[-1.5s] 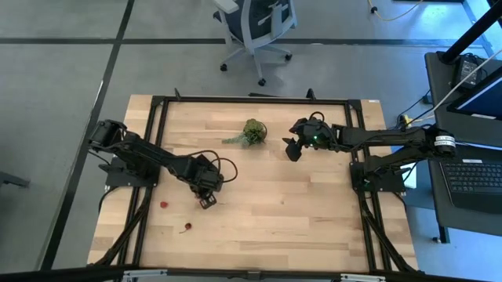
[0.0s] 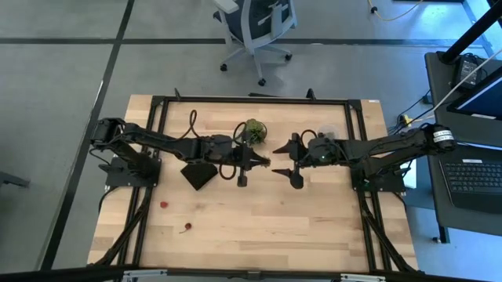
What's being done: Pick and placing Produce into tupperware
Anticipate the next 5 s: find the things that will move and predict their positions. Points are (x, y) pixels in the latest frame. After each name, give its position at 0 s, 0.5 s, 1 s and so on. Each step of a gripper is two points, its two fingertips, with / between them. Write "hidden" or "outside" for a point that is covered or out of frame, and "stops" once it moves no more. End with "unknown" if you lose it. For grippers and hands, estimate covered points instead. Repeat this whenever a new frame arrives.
small green fruit: (267, 163) (267, 162) (268, 162) (269, 161) (269, 162) (270, 160) (273, 154) hidden hidden hidden hidden
robot's left gripper: (269, 161)/(268, 161) (271, 160)/(271, 160) (271, 159)/(271, 159) (271, 159)/(271, 159) (271, 159)/(271, 160) (271, 159)/(271, 160) (263, 160)/(263, 169) (249, 163)/(250, 172) stops
robot's right gripper: (273, 171)/(274, 153) (268, 169)/(269, 150) (263, 169)/(264, 150) (263, 168)/(263, 154) (263, 168)/(263, 160) (263, 167)/(263, 160) (271, 152)/(273, 146) (311, 129)/(317, 126) (322, 134)/(328, 132) (321, 137)/(327, 135) (319, 137)/(326, 134)

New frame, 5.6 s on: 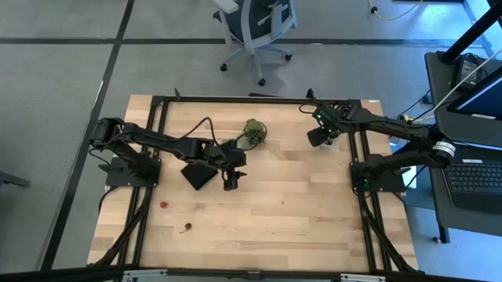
robot's left gripper: (246, 164)/(246, 174) (244, 167)/(244, 176) (244, 168)/(244, 177) (244, 168)/(244, 177) (244, 168)/(244, 177) (244, 168)/(244, 177) (243, 168)/(243, 177) (235, 168)/(235, 178) (226, 173)/(227, 183) (216, 190)/(217, 199) (189, 209)/(196, 215)
robot's right gripper: (320, 135)/(327, 132) (323, 136)/(330, 132) (323, 136)/(330, 132) (323, 136)/(330, 132) (323, 136)/(330, 132) (323, 136)/(330, 132) (319, 138)/(333, 131) (285, 133)/(295, 121) (267, 153)/(273, 137) (257, 168)/(259, 158) (255, 167)/(256, 160)

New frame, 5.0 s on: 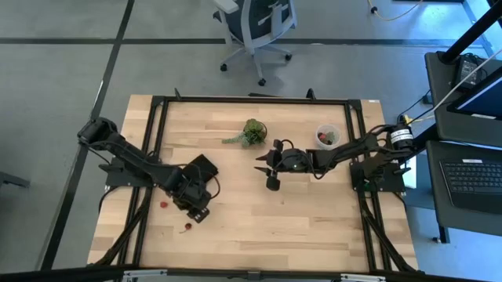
dark red cherry: (187, 226) (187, 226) (187, 226) (187, 226) (187, 226) (188, 225) (189, 223) hidden hidden (254, 168) (254, 167)
robot's left gripper: (189, 209)/(196, 215) (183, 222)/(190, 227) (183, 227)/(191, 233) (186, 225)/(191, 230) (188, 224)/(192, 228) (188, 224)/(191, 227) (205, 205)/(207, 207) (251, 165)/(252, 168) (256, 166)/(256, 169) stops

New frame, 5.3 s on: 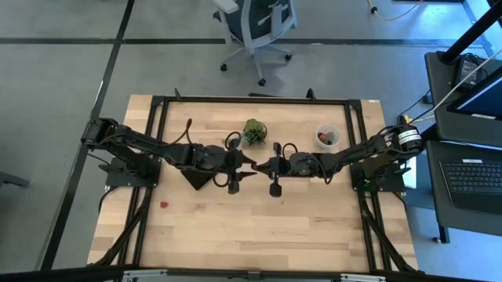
dark red cherry: (254, 167) (259, 155) hidden hidden (320, 136) (320, 136) hidden hidden (325, 139) hidden hidden
robot's left gripper: (256, 163)/(257, 172) (250, 151)/(251, 162) (241, 154)/(243, 164) (240, 155)/(242, 165) (240, 155)/(242, 165) (240, 155)/(242, 165) (240, 155)/(242, 165) (239, 157)/(241, 167) (229, 172)/(229, 182) (202, 191)/(204, 199) (168, 197)/(174, 204)
robot's right gripper: (253, 168)/(253, 168) (259, 158)/(259, 158) (308, 129)/(308, 129) (325, 132)/(325, 132) (328, 141)/(328, 141) (326, 140)/(327, 140) (326, 140)/(327, 140) (324, 140)/(328, 137) (294, 124)/(297, 120) (274, 142)/(276, 136) (267, 146)/(269, 141)

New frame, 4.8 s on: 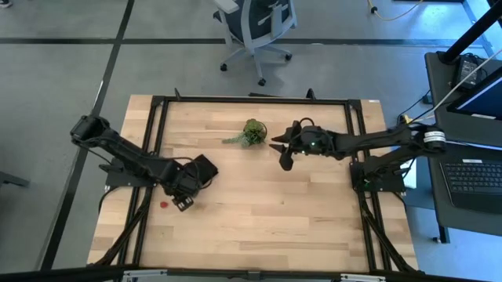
robot's left gripper: (175, 192)/(180, 200) (164, 198)/(170, 206) (158, 201)/(163, 209) (160, 201)/(165, 210) (163, 203)/(166, 210) (164, 203)/(166, 209) (163, 203)/(166, 209) (164, 202)/(167, 208) (165, 203)/(167, 207) (166, 203)/(168, 206) (211, 173)/(212, 178)
robot's right gripper: (270, 145)/(272, 140) (265, 148)/(267, 143) (265, 148)/(267, 143) (265, 148)/(267, 143) (265, 148)/(267, 143) (265, 148)/(267, 143) (265, 148)/(267, 143) (265, 148)/(267, 143) (265, 148)/(267, 143) (265, 148)/(267, 143) (261, 155)/(263, 151)

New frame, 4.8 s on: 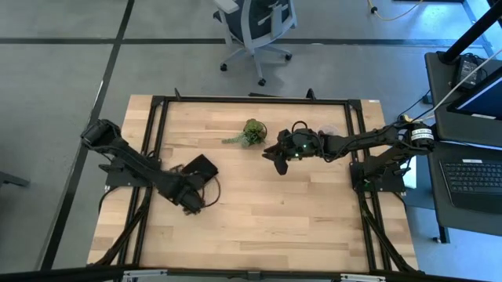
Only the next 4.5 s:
red strawberry: hidden hidden (248, 161) (250, 160) (251, 159) (256, 155) stops
robot's left gripper: (190, 187)/(191, 192) (234, 161)/(235, 166) (251, 156)/(251, 161) (253, 155)/(253, 160) (253, 154)/(253, 159) (257, 150)/(258, 155) (261, 152)/(261, 157) stops

